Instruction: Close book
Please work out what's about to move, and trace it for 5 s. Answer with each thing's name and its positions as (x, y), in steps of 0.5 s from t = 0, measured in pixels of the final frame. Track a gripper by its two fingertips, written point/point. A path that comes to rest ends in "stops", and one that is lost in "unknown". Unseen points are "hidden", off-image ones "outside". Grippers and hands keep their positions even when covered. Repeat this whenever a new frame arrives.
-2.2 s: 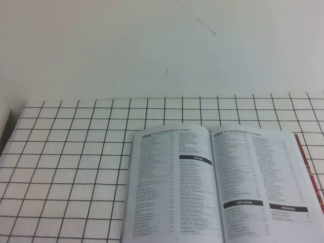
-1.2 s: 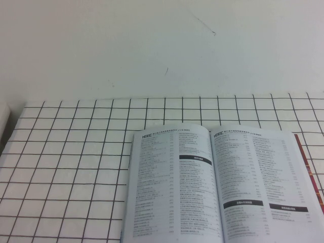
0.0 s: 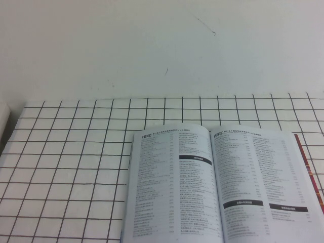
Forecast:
left gripper: outside outside outside outside outside outside outside outside (23, 193)/(21, 188) (64, 192)/(63, 186) (107, 191)/(107, 185)

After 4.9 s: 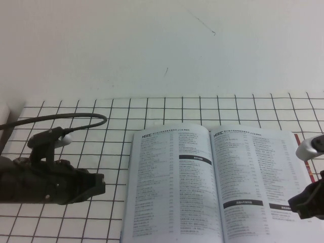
white HEEC catalogue book: (220, 184) (220, 184) (220, 184) (228, 178) (237, 172) (249, 170) (268, 182) stops
left gripper: (105, 190)/(104, 183) (117, 195)/(117, 189) (127, 198)/(127, 192) (163, 178)/(163, 172) (199, 159)/(199, 152) (233, 133)/(233, 125) (239, 90)/(241, 80) (173, 114)/(178, 102) (92, 220)/(95, 209) (74, 234)/(74, 224) outside
right gripper: (292, 209)/(289, 201) (288, 218)/(285, 211) (285, 220)/(282, 213) (285, 219)/(282, 212) (284, 219)/(281, 211) (286, 214)/(283, 206) (295, 196)/(292, 190) outside outside outside outside

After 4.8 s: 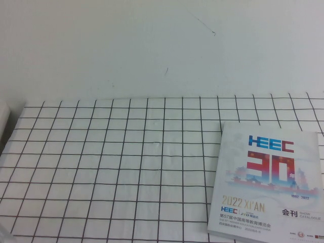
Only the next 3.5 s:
left gripper: outside outside (40, 236)/(34, 231) (12, 239)/(9, 233) outside outside outside outside

